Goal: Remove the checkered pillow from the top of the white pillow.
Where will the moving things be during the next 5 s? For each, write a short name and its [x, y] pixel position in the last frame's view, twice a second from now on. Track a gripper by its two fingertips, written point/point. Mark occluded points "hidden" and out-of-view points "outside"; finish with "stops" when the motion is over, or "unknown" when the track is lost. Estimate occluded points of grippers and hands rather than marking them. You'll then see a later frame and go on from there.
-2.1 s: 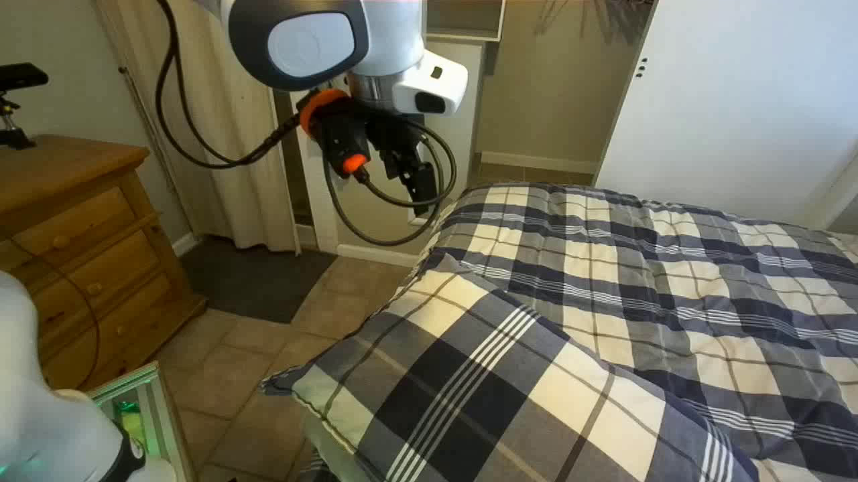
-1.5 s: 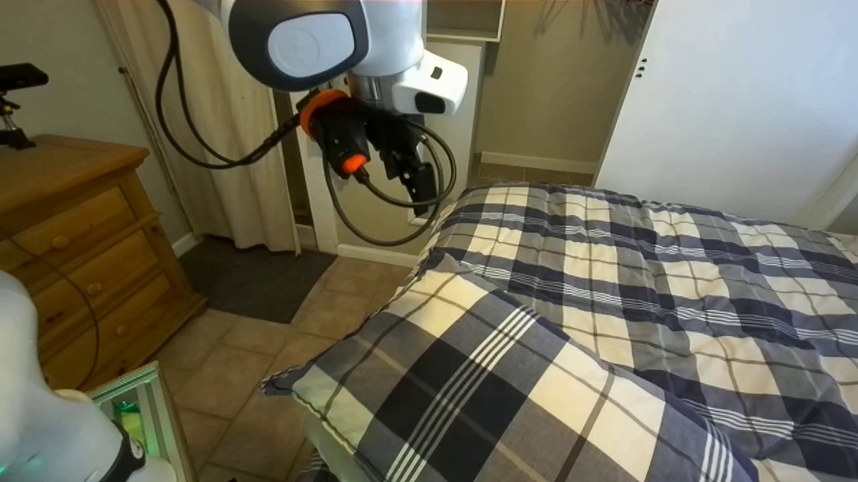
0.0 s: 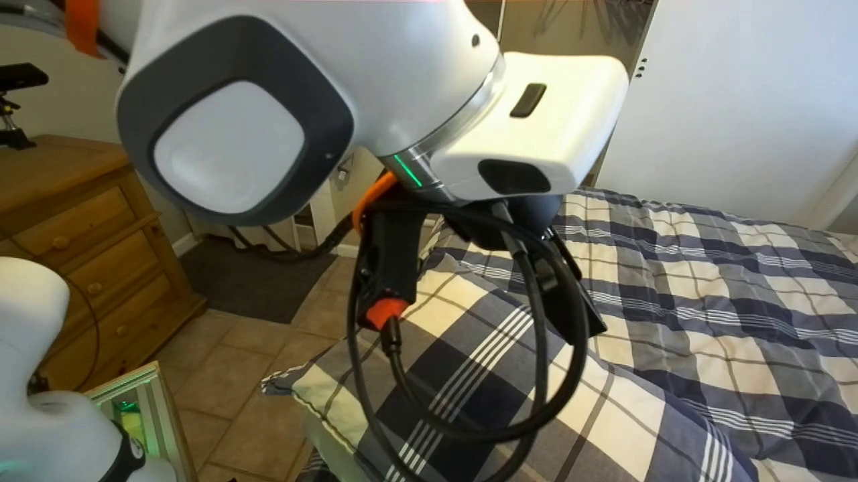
checkered pillow: [512, 404] [512, 404] [512, 404] [512, 404] [512, 404] [512, 404] [512, 406] [512, 408] [514, 406] [517, 401] [533, 390]
gripper: [597, 329]/[559, 257] [597, 328]/[559, 257] [569, 342]/[540, 269] [545, 384]/[528, 313] [548, 417]/[530, 357] [527, 408]/[514, 354] [517, 417]/[508, 364] [513, 412]/[507, 377] [510, 395]/[508, 389] [515, 384]/[514, 379] [536, 354]/[535, 348]

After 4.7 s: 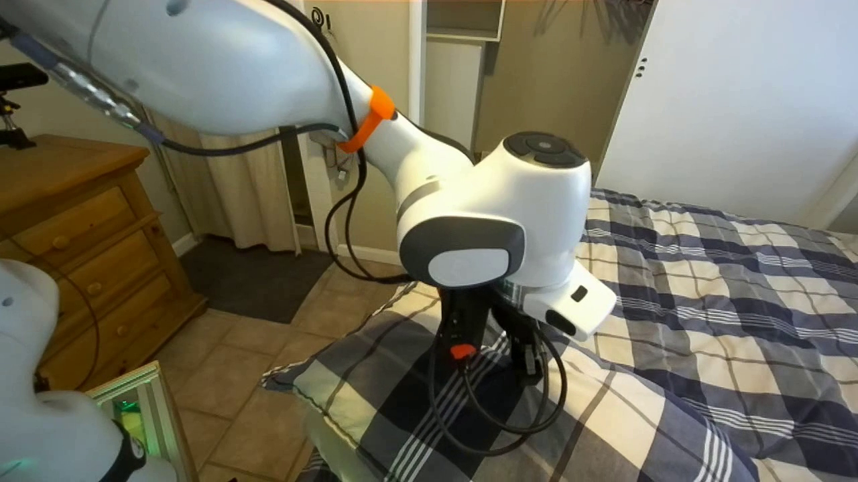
checkered pillow: [517, 399] [540, 385] [563, 371] [595, 350] [629, 327] [633, 327] [623, 340] [636, 323] [642, 313] [648, 304] [635, 303]
gripper: [519, 372]/[518, 367] [544, 347]/[543, 341] [583, 302]/[581, 297] [633, 227]/[631, 223] [654, 200]/[651, 196] [651, 205]/[649, 201] [634, 235]/[632, 231] [648, 213]/[645, 210] [658, 202]/[656, 199] [663, 197]/[661, 194] [649, 202]/[647, 199]

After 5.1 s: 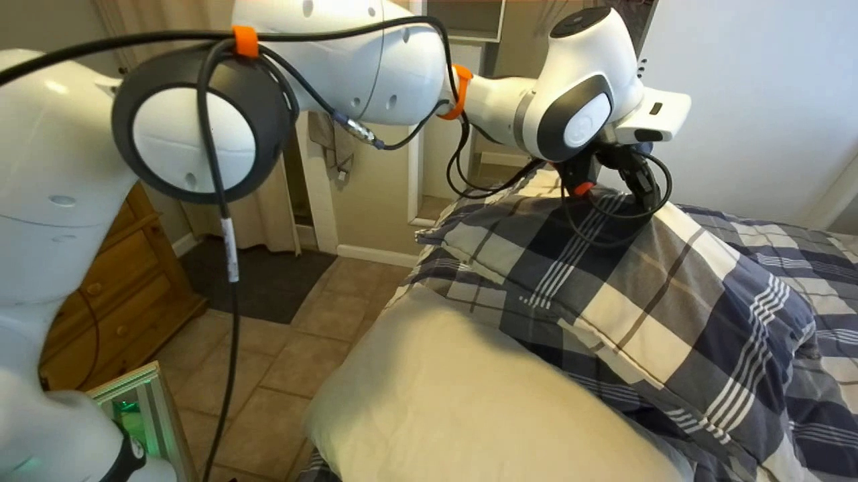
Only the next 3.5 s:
checkered pillow: [633, 303] [611, 298] [611, 301] [606, 310] [598, 331] stops
gripper: [646, 202]/[644, 199] [627, 207]/[625, 205] [624, 212]/[622, 209] [620, 216]/[617, 212] [628, 186]/[611, 170] [598, 159]/[569, 139] [577, 152]/[544, 134] [576, 154]/[543, 137]

